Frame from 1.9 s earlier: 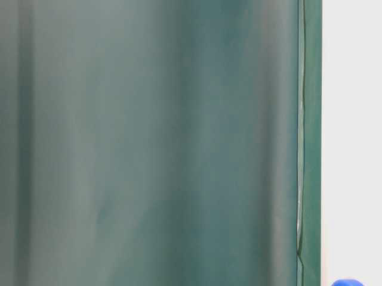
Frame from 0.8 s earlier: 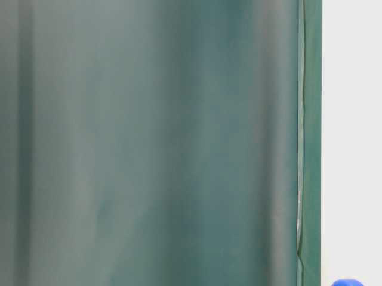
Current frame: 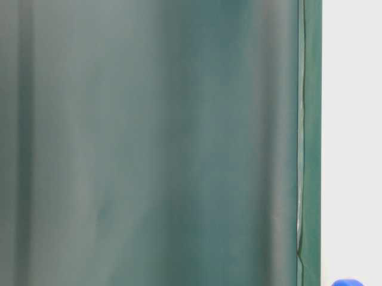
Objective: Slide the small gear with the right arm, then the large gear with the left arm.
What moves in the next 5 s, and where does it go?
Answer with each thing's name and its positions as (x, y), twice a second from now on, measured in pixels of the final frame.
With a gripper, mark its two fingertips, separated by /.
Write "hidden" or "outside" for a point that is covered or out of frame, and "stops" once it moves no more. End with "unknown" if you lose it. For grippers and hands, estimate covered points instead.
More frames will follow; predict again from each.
small blue gear: hidden hidden hidden hidden hidden hidden hidden hidden (352, 9) (351, 113) (354, 194)
right gripper: outside outside outside outside outside outside outside outside outside (332, 140)/(331, 145) (336, 193)/(335, 199)

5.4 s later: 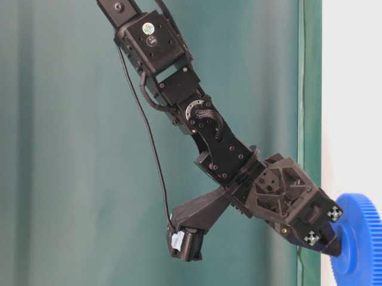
small blue gear: (359, 247) (359, 247) (359, 232) (358, 160) (356, 57) (352, 12) (348, 2) hidden hidden hidden hidden
right gripper: (340, 248)/(338, 254) (340, 248)/(338, 254) (341, 231)/(340, 237) (341, 157)/(340, 163) (339, 50)/(338, 56) outside outside outside outside outside outside

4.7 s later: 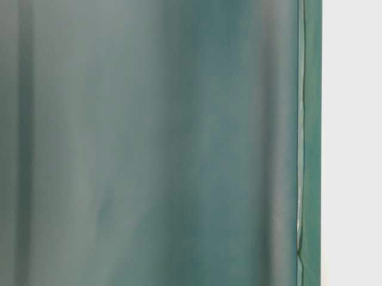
large blue gear: hidden hidden hidden hidden hidden hidden hidden (347, 281) (352, 261) (356, 162) (357, 68)
left gripper: outside outside outside outside outside outside outside outside (336, 257)/(335, 252) (338, 165)/(337, 160) (339, 68)/(338, 63)

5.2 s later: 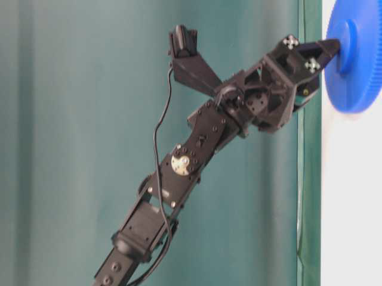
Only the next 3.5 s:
large blue gear: (357, 48) (356, 41) (357, 47) (358, 155) (350, 257) hidden hidden hidden
left gripper: (340, 46)/(338, 41) (339, 37)/(338, 32) (340, 45)/(339, 40) (340, 156)/(339, 151) outside outside outside outside

